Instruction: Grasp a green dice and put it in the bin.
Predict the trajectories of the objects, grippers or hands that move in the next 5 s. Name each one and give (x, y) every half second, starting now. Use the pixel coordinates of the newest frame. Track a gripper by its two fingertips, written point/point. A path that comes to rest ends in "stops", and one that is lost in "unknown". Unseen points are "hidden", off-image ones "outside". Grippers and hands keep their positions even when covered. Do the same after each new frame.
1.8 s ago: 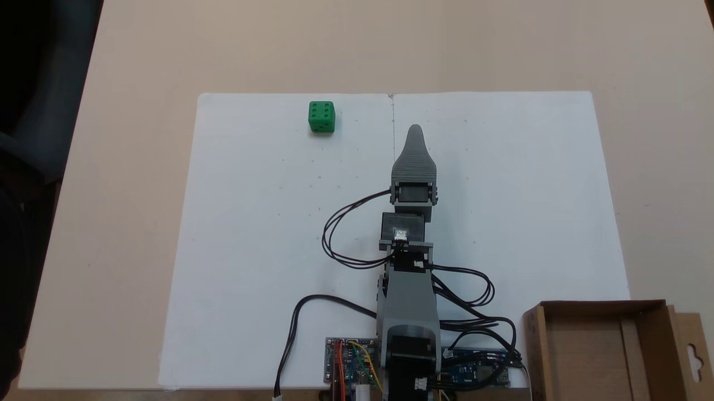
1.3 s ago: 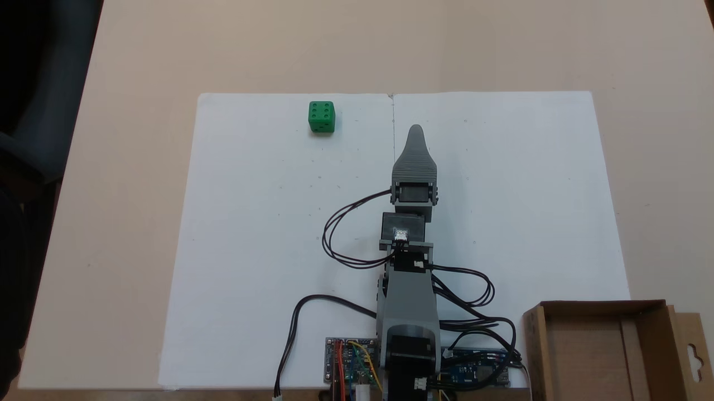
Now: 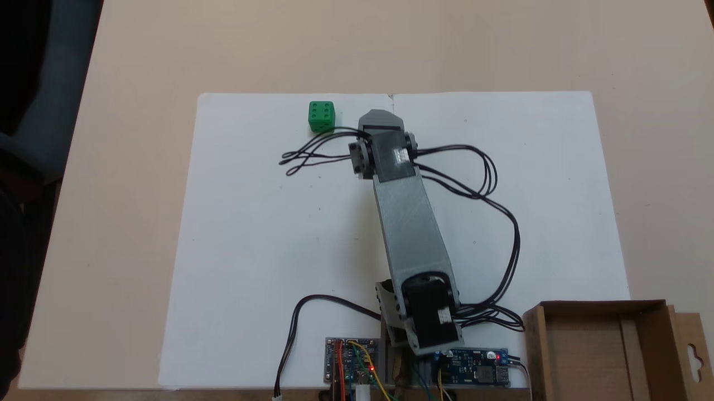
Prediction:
gripper: (349, 73)/(363, 111) (320, 42)/(343, 78) (267, 34)/(298, 64) (270, 53)/(299, 79) (272, 56)/(300, 81) (273, 61)/(300, 85) (278, 64)/(305, 89) (280, 71)/(306, 94) (283, 74)/(306, 94) (287, 76)/(308, 94) (301, 78)/(314, 91)

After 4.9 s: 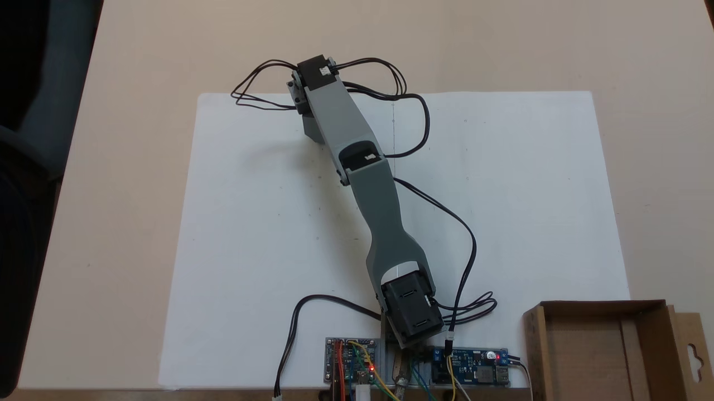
gripper: (295, 82)/(309, 94) (431, 20)/(438, 41) (661, 111)/(641, 133) outside/(712, 286) (711, 377)/(681, 361) (700, 385)/(649, 356) outside (654, 33)/(618, 76) outside/(452, 12) (414, 71)/(412, 107) (413, 129)/(409, 155)

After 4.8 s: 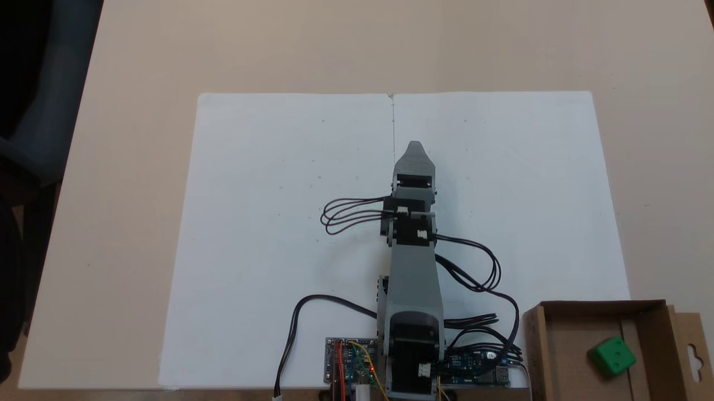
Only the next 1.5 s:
gripper: (414, 110)/(409, 140) (412, 133)/(408, 154) (415, 129)/(411, 139) (417, 135)/(413, 135)

